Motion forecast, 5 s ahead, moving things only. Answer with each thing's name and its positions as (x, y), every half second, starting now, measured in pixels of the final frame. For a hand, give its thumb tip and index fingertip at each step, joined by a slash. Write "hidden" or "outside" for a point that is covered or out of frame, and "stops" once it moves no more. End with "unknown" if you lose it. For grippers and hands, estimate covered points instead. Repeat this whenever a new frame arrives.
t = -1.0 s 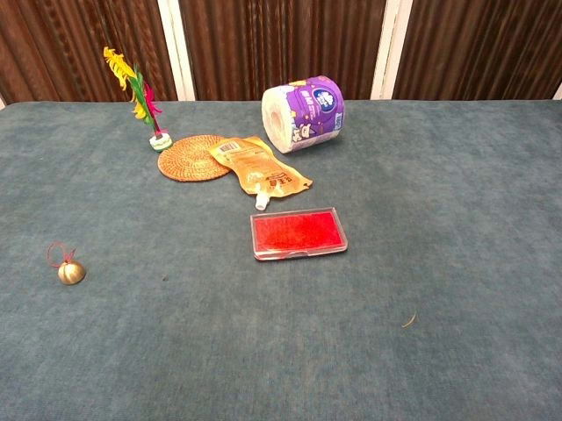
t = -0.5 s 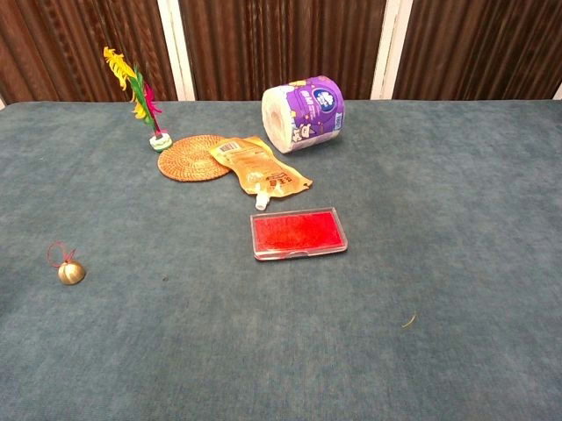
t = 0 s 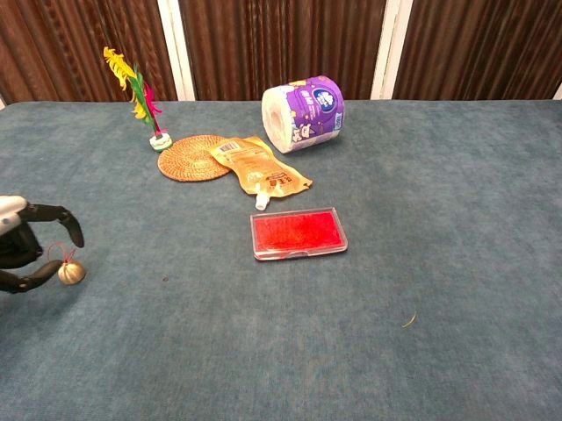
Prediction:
small brass bell with red string: (71, 272) (71, 272) (71, 272) (72, 273) (71, 273) (70, 273) (69, 268) (61, 246) (61, 243) (64, 258) (70, 270)
black and white robot hand: (61, 262)/(81, 245) (79, 262)/(88, 255) (71, 266)/(79, 259) (67, 266)/(73, 261) (64, 265)/(68, 261) (64, 264)/(66, 261) (64, 259)/(64, 256) (54, 238)/(56, 236) (53, 234)/(55, 231) (58, 249)/(60, 246) (61, 262)/(68, 256)

